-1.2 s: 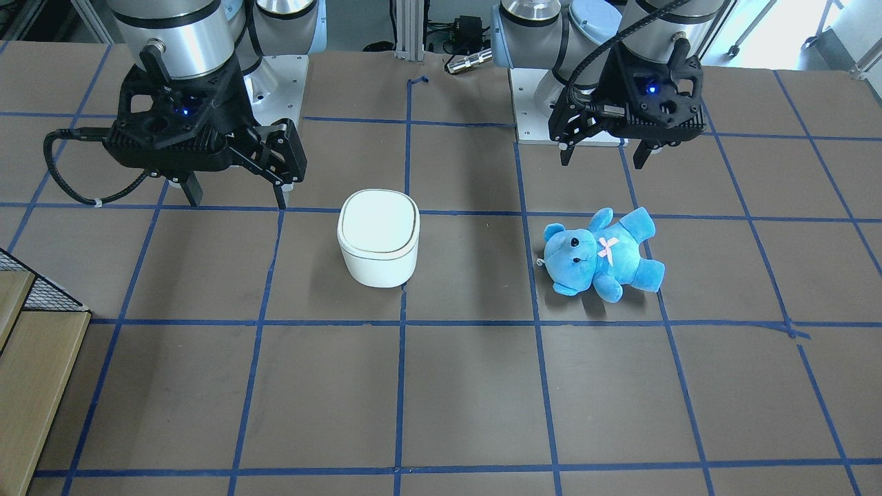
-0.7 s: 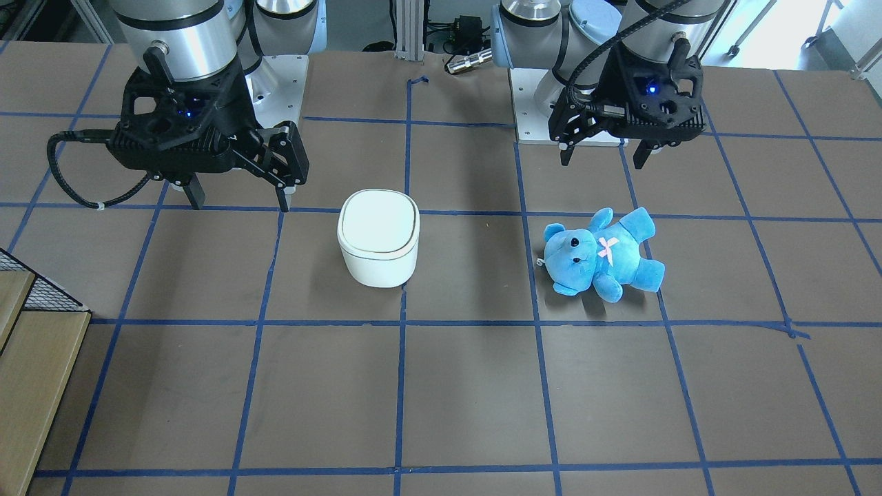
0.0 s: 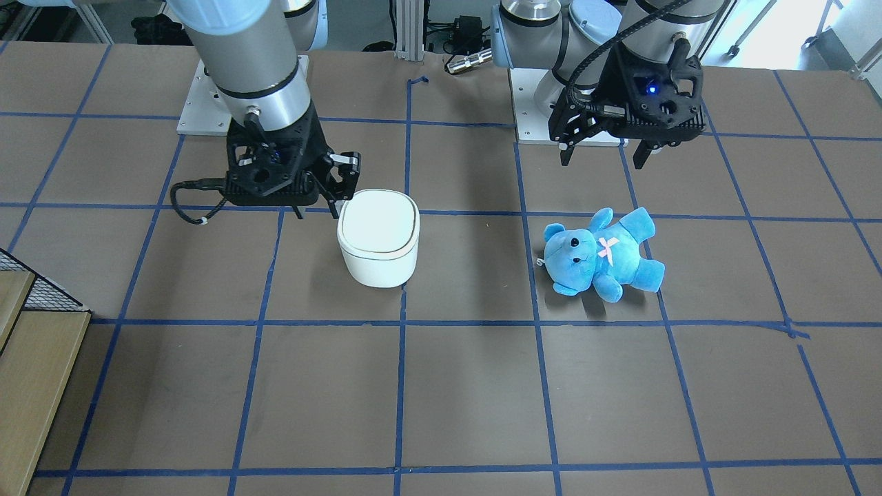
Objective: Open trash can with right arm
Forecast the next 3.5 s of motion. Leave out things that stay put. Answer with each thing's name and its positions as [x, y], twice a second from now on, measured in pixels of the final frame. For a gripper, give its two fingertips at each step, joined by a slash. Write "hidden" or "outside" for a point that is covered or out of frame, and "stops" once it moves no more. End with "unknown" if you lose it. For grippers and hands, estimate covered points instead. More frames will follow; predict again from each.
white trash can lid: [378, 219] [378, 219] [378, 219] [379, 219] [390, 213] [394, 210] stops
robot's right gripper: [339, 212]/[298, 212] [363, 222]/[363, 222] [363, 218]/[363, 218] [362, 217]/[362, 217] [367, 214]/[355, 215] [351, 201]/[288, 200] [255, 185]/[179, 177] [238, 175]/[160, 169]

